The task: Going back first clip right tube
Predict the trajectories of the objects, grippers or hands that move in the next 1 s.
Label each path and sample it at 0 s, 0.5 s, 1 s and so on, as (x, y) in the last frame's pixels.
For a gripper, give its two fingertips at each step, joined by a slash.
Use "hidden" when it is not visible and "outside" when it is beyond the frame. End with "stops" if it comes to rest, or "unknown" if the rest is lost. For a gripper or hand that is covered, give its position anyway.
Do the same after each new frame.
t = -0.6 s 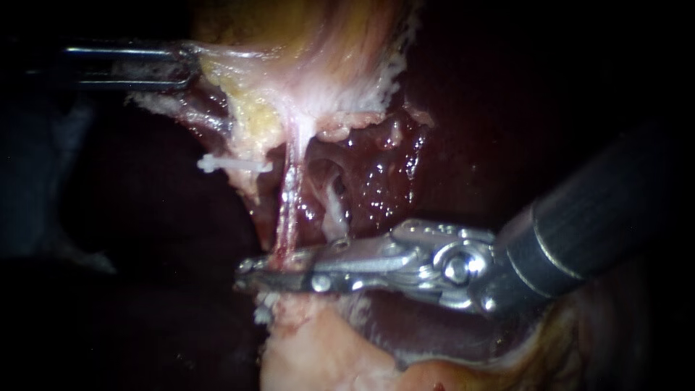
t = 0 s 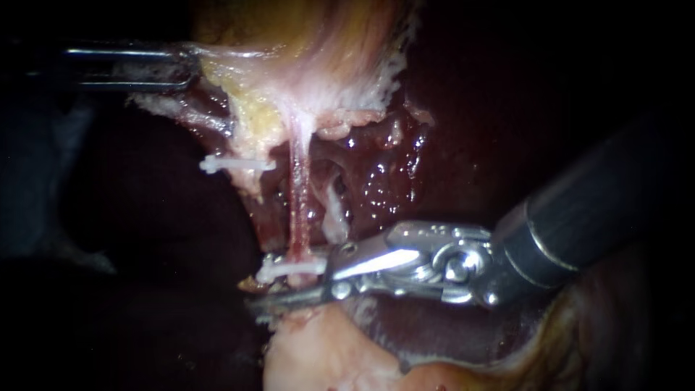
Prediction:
right gripper: (262, 261)/(249, 307) (323, 229)/(311, 285) (404, 193)/(399, 258)

